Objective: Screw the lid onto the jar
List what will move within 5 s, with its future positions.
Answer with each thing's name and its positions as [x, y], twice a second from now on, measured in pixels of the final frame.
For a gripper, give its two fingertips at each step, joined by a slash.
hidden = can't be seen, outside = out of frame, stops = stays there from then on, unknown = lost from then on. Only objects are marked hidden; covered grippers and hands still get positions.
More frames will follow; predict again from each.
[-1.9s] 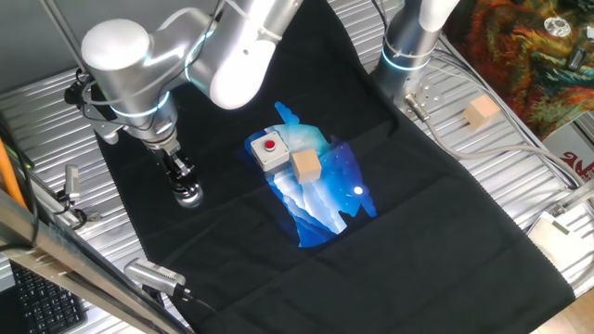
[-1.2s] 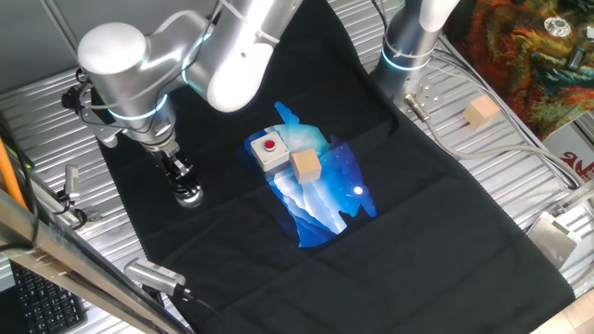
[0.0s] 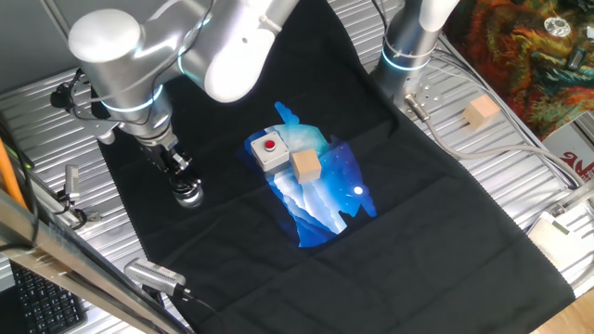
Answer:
gripper: [190, 186]/[166, 169] [193, 182]/[163, 171] [196, 177]/[161, 180] [196, 174]/[162, 190] [196, 169]/[163, 197] [198, 165]/[171, 198] [205, 160]/[180, 191] [204, 160]/[179, 191] [199, 160]/[174, 192] stops

